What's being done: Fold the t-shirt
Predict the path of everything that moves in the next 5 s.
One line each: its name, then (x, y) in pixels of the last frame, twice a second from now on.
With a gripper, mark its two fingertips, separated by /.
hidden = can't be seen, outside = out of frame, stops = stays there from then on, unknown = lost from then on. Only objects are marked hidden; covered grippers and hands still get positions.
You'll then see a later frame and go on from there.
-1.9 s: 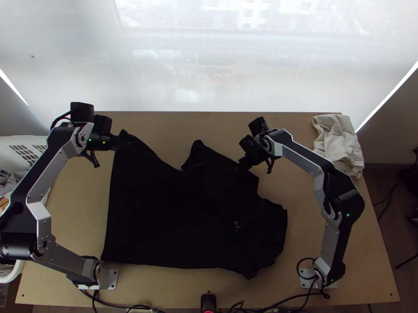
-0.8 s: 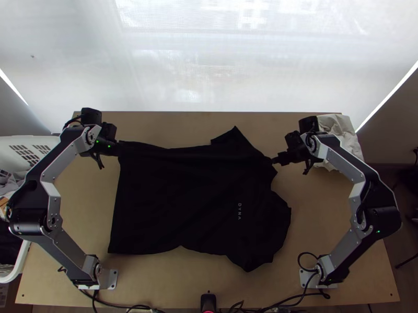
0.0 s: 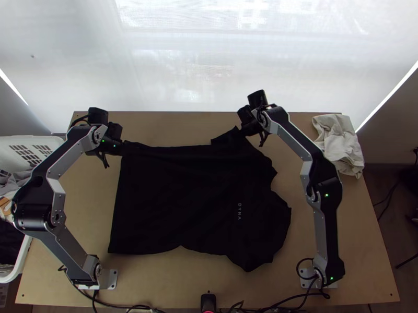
black t-shirt: (199, 200) (199, 198) (199, 194) (199, 184) (199, 182) stops
robot's left gripper: (130, 152)/(130, 152) (128, 152)/(128, 152) (128, 147)/(128, 147) (129, 134)/(129, 134) (121, 127)/(133, 126) (106, 165)/(124, 168) (100, 204)/(118, 208) (103, 220)/(118, 224) (115, 227)/(115, 227) (115, 215)/(115, 215) (114, 215)/(114, 215)
robot's right gripper: (229, 138)/(245, 129) (239, 130)/(239, 130) (251, 116)/(251, 116) (251, 109)/(251, 109) (240, 117)/(257, 112) (246, 128)/(266, 122) (256, 158)/(278, 148) (264, 178)/(285, 167) (260, 194)/(280, 180) (258, 250)/(268, 225) (259, 269)/(263, 244)

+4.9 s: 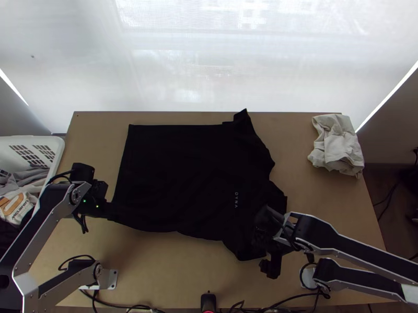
black t-shirt: (199, 181) (199, 181) (199, 181) (199, 181) (199, 181) (199, 181) (199, 180) (199, 180) (198, 177) (198, 172) (198, 167)
robot's left gripper: (114, 215)/(114, 215) (113, 215)/(113, 215) (113, 215)/(113, 215) (114, 215)/(114, 215) (114, 215)/(114, 215) (115, 214)/(115, 214) (115, 212)/(115, 212) (115, 211)/(115, 211) (112, 207)/(112, 207) (107, 206)/(107, 206) (105, 194)/(105, 194)
robot's right gripper: (258, 268)/(262, 242) (258, 269)/(260, 248) (250, 261)/(253, 239) (251, 256)/(257, 230) (267, 273)/(269, 249) (262, 273)/(264, 250) (258, 261)/(260, 251) (254, 251)/(254, 250) (256, 227)/(257, 227) (271, 204)/(271, 203) (274, 189)/(274, 188)

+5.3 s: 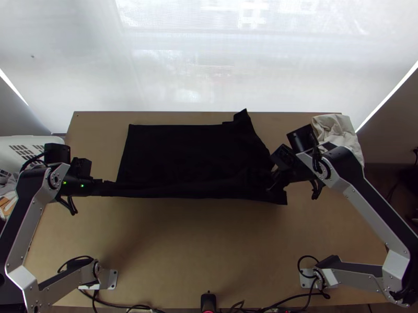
black t-shirt: (198, 164) (198, 161) (201, 154) (204, 142) (200, 140) (191, 146) (201, 180) (200, 177) (199, 173) (197, 171) (197, 170)
robot's left gripper: (107, 190)/(107, 190) (106, 182)/(106, 182) (103, 165)/(103, 165) (87, 141)/(87, 141) (43, 111)/(43, 111) outside (57, 128)/(57, 128) (96, 133)/(96, 133) (109, 119)/(109, 119) (120, 117)/(120, 117) (127, 116)/(127, 116)
robot's right gripper: (270, 177)/(270, 177) (266, 166)/(267, 165) (267, 147)/(268, 147) (280, 130)/(281, 130) (320, 99)/(320, 99) (379, 76)/(380, 76) (333, 108)/(334, 108) (286, 111)/(287, 111) (271, 100)/(271, 100) (263, 102)/(263, 102) (259, 103)/(259, 103)

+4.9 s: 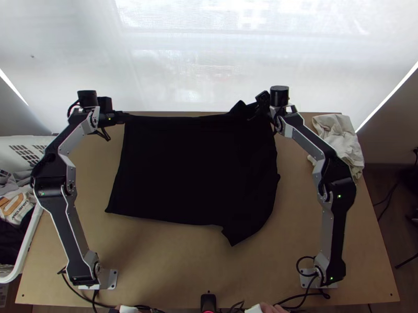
black t-shirt: (197, 170) (197, 171) (197, 175) (197, 177) (196, 180) (196, 182) (196, 183) stops
robot's left gripper: (126, 115)/(126, 115) (127, 119)/(127, 119) (126, 129)/(126, 129) (121, 138)/(121, 138) (119, 146)/(119, 146) (119, 152)/(119, 152) (119, 156)/(119, 156) (119, 161)/(119, 161) (119, 164)/(119, 164) (120, 171)/(120, 171) (115, 175)/(125, 175)
robot's right gripper: (259, 102)/(260, 102) (261, 109)/(261, 109) (260, 123)/(261, 123) (259, 129)/(259, 129) (259, 144)/(259, 144) (260, 154)/(260, 154) (260, 159)/(261, 159) (262, 165)/(262, 165) (264, 170)/(265, 170) (264, 172)/(265, 172) (258, 178)/(272, 166)

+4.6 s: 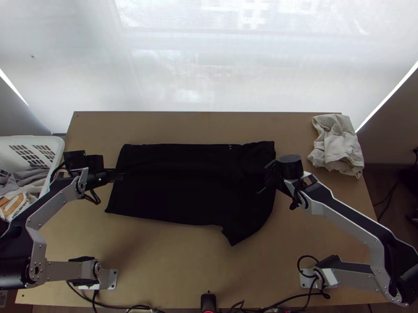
black t-shirt: (196, 185) (196, 185) (196, 185) (196, 185) (196, 185) (196, 185) (196, 184) (196, 179) (195, 171) (197, 167) (198, 164)
robot's left gripper: (120, 172)/(120, 172) (112, 176)/(126, 176) (103, 198)/(119, 200) (106, 208)/(121, 210) (114, 214)/(117, 215) (116, 216)/(117, 216) (116, 213)/(116, 213) (112, 204)/(112, 204) (110, 192)/(110, 193) (111, 172)/(111, 172) (116, 163)/(116, 163)
robot's right gripper: (264, 172)/(265, 172) (257, 177)/(274, 163) (260, 176)/(279, 159) (256, 187)/(275, 167) (253, 207)/(268, 185) (244, 245)/(250, 220) (239, 244)/(243, 227) (247, 208)/(247, 208) (257, 175)/(257, 175) (257, 154)/(257, 154) (258, 142)/(258, 142)

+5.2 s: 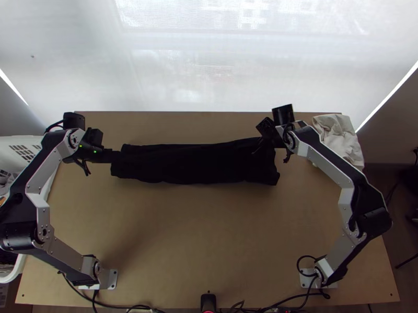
robot's left gripper: (115, 161)/(115, 161) (119, 154)/(120, 154) (123, 152)/(124, 152) (126, 147)/(129, 147) (107, 155)/(125, 154) (110, 169)/(128, 169) (115, 166)/(133, 166) (126, 167)/(134, 167) (123, 170)/(124, 170) (110, 172)/(117, 173) (107, 166)/(123, 162)
robot's right gripper: (259, 139)/(259, 139) (261, 136)/(261, 136) (262, 137)/(262, 137) (264, 140)/(264, 140) (258, 144)/(274, 132) (246, 149)/(262, 135) (240, 166)/(256, 151) (240, 167)/(255, 153) (243, 169)/(258, 156) (246, 170)/(262, 158) (245, 167)/(261, 153)

